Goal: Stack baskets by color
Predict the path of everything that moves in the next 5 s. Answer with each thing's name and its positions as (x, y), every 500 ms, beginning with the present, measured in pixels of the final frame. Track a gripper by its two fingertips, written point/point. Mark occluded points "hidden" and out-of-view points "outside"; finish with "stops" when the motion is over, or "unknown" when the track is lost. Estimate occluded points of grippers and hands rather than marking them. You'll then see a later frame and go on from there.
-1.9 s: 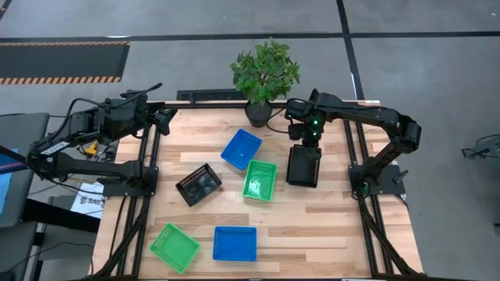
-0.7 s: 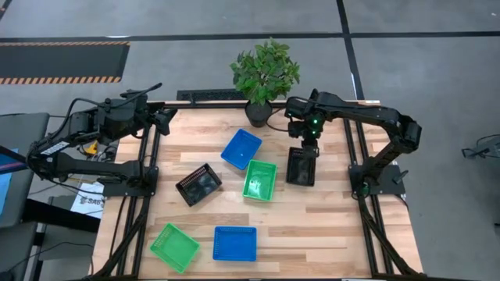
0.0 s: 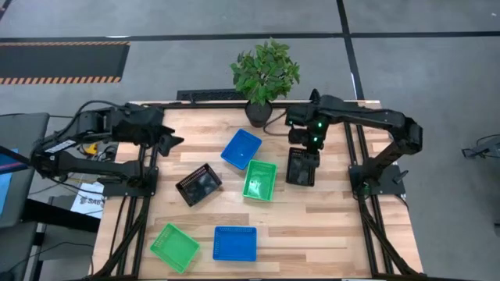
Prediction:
blue plastic basket: (234, 244) (234, 244) (234, 244) (234, 244) (234, 244) (234, 244) (234, 244) (234, 244) (237, 243) (239, 243) (243, 219)
robot's left gripper: (175, 132)/(183, 140) (179, 140)/(187, 149) (179, 142)/(186, 151) (178, 146)/(184, 157) (175, 147)/(181, 157) (174, 144)/(181, 155) stops
robot's right gripper: (307, 165)/(308, 159) (301, 185)/(302, 178) (273, 203)/(273, 194) (248, 224)/(250, 215) (249, 230)/(250, 222) (249, 229)/(250, 221) (246, 227)/(248, 215) (245, 231)/(245, 221) (247, 233)/(248, 222) (251, 232)/(251, 228) (250, 224)/(250, 224)

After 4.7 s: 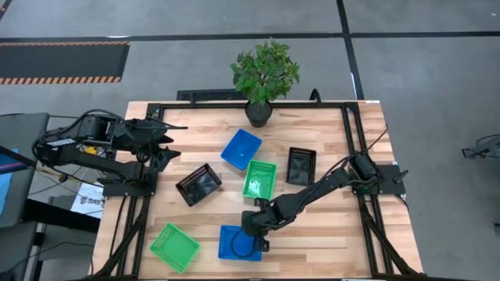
blue plastic basket: (240, 243) (246, 204) (252, 165) (255, 143) (248, 137) (242, 138) (227, 140) (240, 139) (243, 141) stops
robot's right gripper: (251, 231)/(251, 230) (248, 218)/(248, 218) (261, 174)/(261, 174) (261, 156)/(262, 156) (254, 148)/(255, 149) (250, 148)/(252, 149) (237, 150)/(238, 150) (247, 150)/(248, 151) (251, 150)/(254, 152) (249, 151)/(255, 153) (254, 152)/(259, 154)

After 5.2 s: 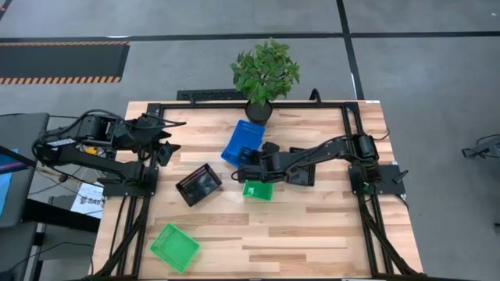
robot's right gripper: (251, 153)/(257, 155) (247, 153)/(252, 156) (238, 154)/(244, 156) (238, 155)/(243, 153) (240, 152)/(241, 145) (246, 155)/(243, 145) (250, 157)/(246, 148) (251, 154)/(248, 149) (249, 152)/(249, 151) stops

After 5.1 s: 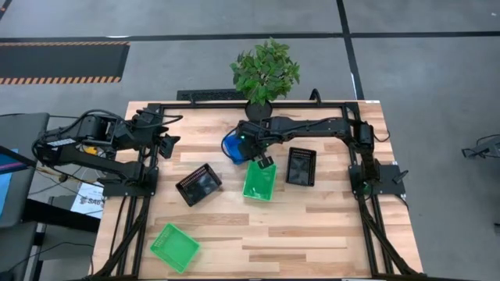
black plastic basket: (198, 184) (198, 184) (198, 184) (198, 184) (198, 184) (200, 185) (209, 190) stops
robot's left gripper: (169, 130)/(180, 137) (169, 130)/(180, 137) (169, 130)/(180, 138) (167, 136)/(178, 144) (171, 166)/(182, 173) (186, 181)/(194, 187) (207, 189)/(213, 193) (201, 206)/(204, 211) (186, 187)/(188, 195) (184, 180)/(189, 187) (185, 174)/(190, 181)
robot's right gripper: (250, 151)/(248, 148) (251, 153)/(248, 146) (252, 153)/(251, 152) (247, 148)/(246, 144) (246, 153)/(246, 147) (248, 192)/(248, 186) (254, 211)/(256, 205) (235, 226)/(238, 219) (220, 212)/(221, 201) (219, 194)/(217, 184) (223, 202)/(219, 193)

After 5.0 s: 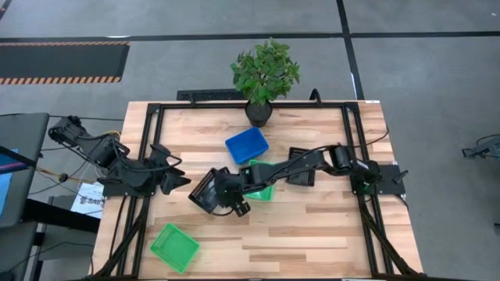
black plastic basket: (211, 190) (211, 190) (213, 184) (229, 174) (246, 164) (262, 155) (278, 162) (289, 162) (297, 161) (297, 155) (297, 152)
robot's left gripper: (185, 174)/(190, 181) (185, 172)/(191, 178) (184, 170)/(190, 177) (184, 167)/(190, 174) (184, 164)/(190, 171) (184, 158)/(191, 164) (183, 154)/(191, 160) stops
robot's right gripper: (223, 202)/(219, 193) (225, 198)/(222, 193) (224, 195)/(224, 194) (216, 194)/(216, 193) (231, 186)/(231, 186) (268, 166)/(268, 166) (277, 167)/(278, 167) (289, 171)/(289, 171) (290, 160)/(290, 160) (293, 155)/(293, 154) (300, 158)/(300, 157)

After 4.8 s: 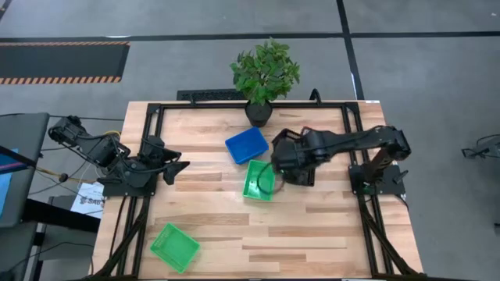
black plastic basket: (294, 151) (302, 154) (309, 157) (309, 161) (307, 165) (306, 164) (305, 158) (312, 153) (315, 151) (309, 156) (306, 166)
robot's left gripper: (182, 155)/(189, 162) (181, 149)/(189, 157) (180, 144)/(189, 150) (178, 140)/(188, 145) (177, 139)/(187, 144) (177, 138)/(187, 144) (176, 138)/(185, 144) (172, 129)/(181, 133) (171, 128)/(180, 131) stops
robot's right gripper: (295, 154)/(295, 154) (320, 162)/(320, 161) (325, 162)/(325, 162) (325, 168)/(325, 168) (323, 170)/(323, 170) (321, 170)/(321, 170) (320, 165)/(320, 165) (326, 159)/(326, 159) (328, 155)/(328, 155) (324, 160)/(324, 160) (320, 167)/(320, 167)

